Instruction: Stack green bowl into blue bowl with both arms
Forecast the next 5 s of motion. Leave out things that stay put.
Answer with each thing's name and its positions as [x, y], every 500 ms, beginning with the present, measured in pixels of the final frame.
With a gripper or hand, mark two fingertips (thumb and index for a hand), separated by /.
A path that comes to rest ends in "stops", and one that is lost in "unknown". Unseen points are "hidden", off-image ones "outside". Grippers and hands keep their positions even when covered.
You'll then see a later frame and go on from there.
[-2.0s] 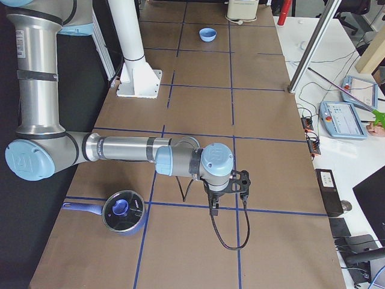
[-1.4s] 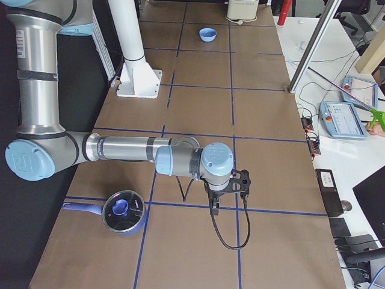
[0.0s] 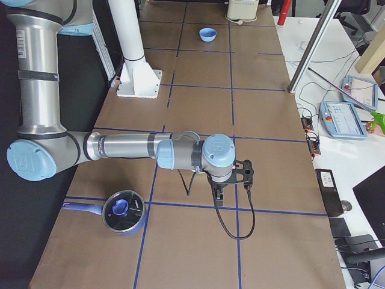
blue bowl: [208, 34] [208, 34] [208, 34] [207, 34] [207, 34] [206, 34] [212, 37] [218, 40] [216, 55] [209, 77] [209, 80]
human hand: [370, 123]/[366, 127] [371, 123]/[367, 127] [372, 123]/[368, 128] [373, 125]/[369, 129] [373, 125]/[369, 129] [374, 126]/[369, 130] [375, 126]/[371, 131] stops
robot's left gripper: outside/[218, 4] [212, 14]/[212, 18] [208, 25]/[209, 28] [205, 30]/[205, 34] [204, 33]/[204, 35] [205, 34]/[205, 34] [210, 32]/[210, 32] [215, 44]/[215, 45] [207, 66]/[207, 66] [206, 76]/[206, 76] [204, 75]/[206, 77]
robot's right gripper: [219, 177]/[219, 200] [220, 174]/[220, 197] [220, 174]/[220, 196] [220, 174]/[220, 196] [220, 173]/[220, 196] [220, 171]/[221, 193] [221, 170]/[222, 192] [221, 168]/[222, 190] [223, 162]/[224, 183] [224, 159]/[224, 180] [224, 158]/[224, 179]

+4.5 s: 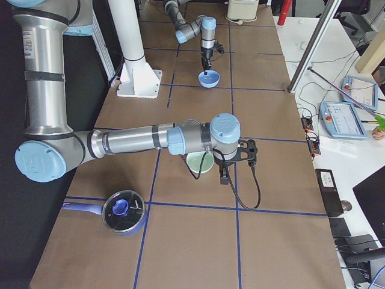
green bowl: [200, 161] [200, 161] [200, 161] [200, 161] [200, 161] [200, 161] [204, 152] [213, 124] [222, 97] [223, 81] [216, 76]
robot's left gripper: [205, 76]/[206, 76] [205, 75]/[207, 77] [213, 56]/[219, 60] [214, 43]/[218, 48] [214, 37]/[217, 41] [214, 36]/[217, 40] [215, 35]/[218, 40] [217, 32]/[220, 37] [216, 33]/[220, 39] [221, 25]/[222, 32] [221, 18]/[221, 25]
robot's right gripper: [224, 159]/[224, 180] [224, 158]/[224, 179] [221, 153]/[220, 172] [209, 155]/[208, 173] [201, 163]/[200, 180] [199, 166]/[198, 180] [201, 171]/[200, 172] [211, 147]/[211, 148] [223, 111]/[223, 112] [220, 88]/[220, 88] [209, 82]/[209, 82]

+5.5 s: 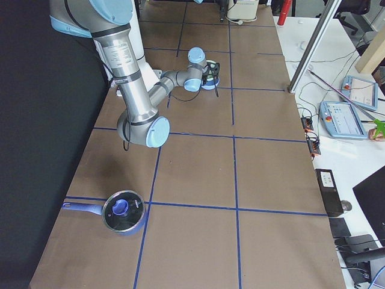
green bowl: [209, 70] [209, 76] [209, 79] stops
robot's left gripper: [221, 17]/[221, 25] [221, 16]/[221, 24] [222, 15]/[221, 22] [221, 9]/[219, 16] [220, 4]/[219, 9] outside/[217, 4] outside/[211, 4] stops
robot's right gripper: [207, 81]/[206, 82] [209, 77]/[208, 84] [217, 75]/[214, 89] [227, 87]/[228, 100] [228, 119]/[233, 133] [217, 149]/[222, 166] [216, 158]/[220, 176] [215, 173]/[216, 193] [207, 182]/[209, 203] stops

